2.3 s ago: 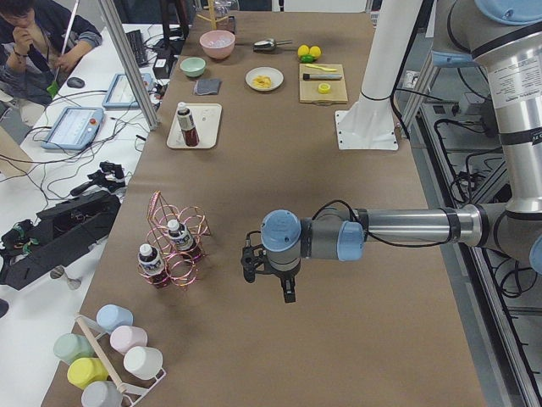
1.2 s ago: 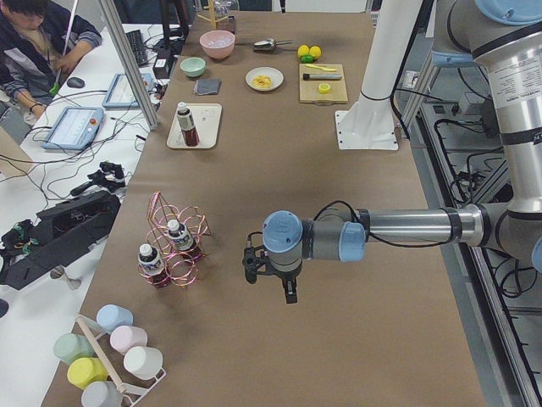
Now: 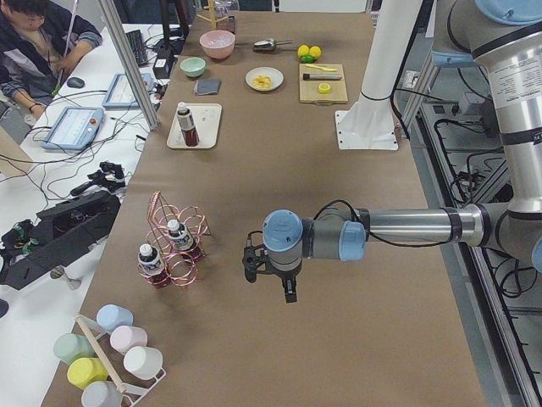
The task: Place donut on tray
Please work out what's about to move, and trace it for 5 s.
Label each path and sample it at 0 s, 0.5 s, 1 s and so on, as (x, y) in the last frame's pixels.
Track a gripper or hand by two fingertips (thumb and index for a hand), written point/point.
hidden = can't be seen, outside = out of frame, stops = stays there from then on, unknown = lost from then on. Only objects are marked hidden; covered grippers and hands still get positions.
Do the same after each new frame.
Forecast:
white round plate: (264, 79) (264, 79) (264, 79) (264, 79) (264, 79) (264, 79) (264, 79) (263, 79) (254, 80) (245, 81) (235, 85)
yellow donut: (262, 81) (262, 81) (262, 81) (262, 81) (262, 81) (262, 81) (262, 81) (261, 82) (251, 83) (242, 84) (230, 88)
robot's right gripper: (283, 16)/(283, 9) (282, 14)/(283, 7) (280, 12)/(280, 6) (277, 12)/(277, 6) (268, 23)/(269, 17) (265, 51)/(268, 45) (267, 70)/(269, 64) (268, 75)/(271, 72) (271, 74)/(271, 74) (268, 70)/(268, 70) (249, 76)/(249, 76)

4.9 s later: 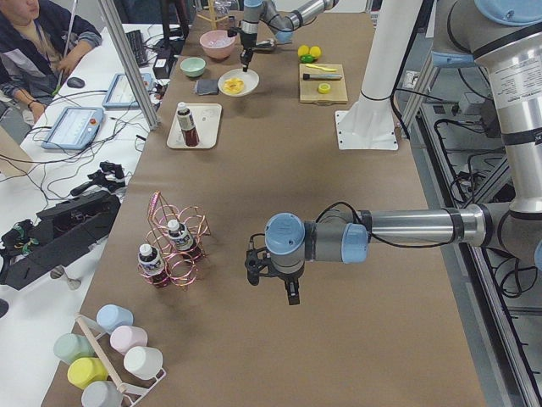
white round plate: (238, 82) (219, 97) (203, 111) (199, 115) (196, 120) stops
yellow donut: (234, 85) (214, 100) (197, 113) (194, 116) stops
hand on the left: (44, 107)/(41, 117) (44, 107)/(41, 117) (43, 107)/(41, 117) (43, 107)/(41, 117) (43, 107)/(41, 117) (48, 99)/(48, 106) (52, 91)/(56, 95) (54, 89)/(58, 92) (54, 90)/(57, 94) (52, 93)/(55, 97) (52, 95)/(54, 99)
robot's right gripper: (253, 73)/(254, 73) (232, 94)/(232, 93) (218, 104)/(219, 103) (212, 108)/(213, 108) (211, 101)/(217, 97) (221, 82)/(228, 77) (243, 49)/(247, 44) (262, 26)/(262, 19) (271, 6)/outside (272, 4)/outside (276, 5)/outside

